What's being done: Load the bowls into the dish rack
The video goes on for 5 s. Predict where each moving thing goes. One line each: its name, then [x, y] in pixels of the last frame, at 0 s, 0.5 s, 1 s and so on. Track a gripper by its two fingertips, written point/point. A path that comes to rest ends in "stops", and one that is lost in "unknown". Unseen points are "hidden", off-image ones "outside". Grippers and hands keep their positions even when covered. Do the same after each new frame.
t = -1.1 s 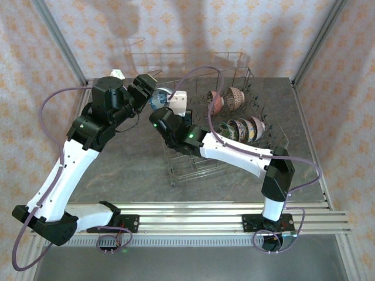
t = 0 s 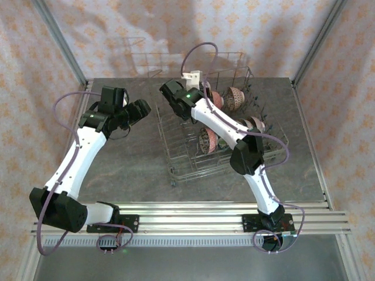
blue floral bowl: [203, 91] [202, 94] [200, 97] [198, 100] [196, 103] hidden hidden hidden hidden [185, 104] [181, 104]
wire dish rack: [214, 126] [214, 126] [214, 126] [214, 126] [214, 126] [214, 126] [214, 126] [213, 126] [205, 124] [197, 123] [190, 123]
pink bowl: [216, 102] [216, 102] [216, 102] [216, 102] [216, 102] hidden hidden hidden hidden [203, 102] [199, 102]
brown patterned bowl: [235, 99] [235, 99] [235, 99] [235, 99] [235, 99] [235, 99] [235, 99] [234, 99] [230, 100] [225, 101] [220, 101]
red patterned bowl: [208, 140] [208, 140] [208, 140] [208, 140] [208, 140] [208, 140] [208, 140] [206, 140] [198, 139] [189, 138] [183, 138]
green leaf bowl: [226, 135] [226, 135] [226, 135] [226, 135] [226, 135] [226, 135] [226, 135] [224, 135] [216, 136] [208, 136] [202, 136]
blue and white bowl: [237, 132] [237, 132] [237, 132] [237, 132] [237, 132] [237, 132] [237, 132] [236, 132] [227, 133] [219, 134] [213, 135]
yellow patterned bowl: [247, 131] [247, 131] [247, 131] [247, 131] [247, 131] hidden hidden hidden hidden [228, 135] [223, 135]
pale lavender bowl: [256, 128] [256, 128] [256, 128] [256, 128] [256, 128] [256, 128] [256, 128] [255, 129] [247, 131] [239, 133] [233, 134]
robot's left gripper: [134, 118]/[147, 109] [139, 134]/[151, 126] [141, 139]/[153, 132] [142, 140]/[154, 133] [142, 140]/[154, 132] [141, 139]/[153, 131] [140, 129]/[155, 123] [152, 131]/[166, 129] [159, 125]/[161, 125] [141, 117]/[141, 117] [120, 115]/[123, 115]
robot's right gripper: [208, 90]/[208, 90] [208, 91]/[208, 91] [206, 95]/[206, 95] [205, 96]/[205, 96] [200, 100]/[203, 99] [197, 103]/[208, 99] [191, 94]/[210, 89] [212, 100]/[234, 95] [241, 104]/[265, 104] [253, 106]/[277, 109] [266, 108]/[289, 114]

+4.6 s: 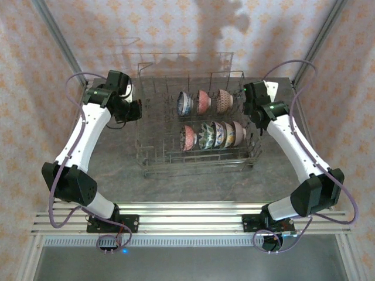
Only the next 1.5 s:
blue floral bowl: [185, 104] [180, 104] [175, 104] [173, 104]
wire dish rack: [196, 123] [189, 123] [183, 123] [180, 123]
pink bowl: [203, 102] [198, 102] [193, 102] [191, 102]
brown patterned bowl: [224, 101] [220, 102] [215, 102] [213, 102]
red patterned bowl: [187, 138] [182, 138] [176, 138] [173, 138]
green leaf bowl: [206, 136] [201, 136] [195, 136] [193, 136]
blue and white bowl: [217, 135] [212, 135] [206, 135] [203, 135]
yellow patterned bowl: [228, 135] [222, 135] [216, 136] [213, 136]
pale lavender bowl: [238, 133] [232, 134] [226, 135] [224, 135]
robot's left gripper: [137, 116]/[138, 116] [112, 115]/[122, 113] [69, 116]/[93, 105] [92, 151]/[113, 143]
robot's right gripper: [256, 106]/[280, 110] [268, 108]/[291, 115] [268, 136]/[288, 144] [255, 132]/[274, 137]

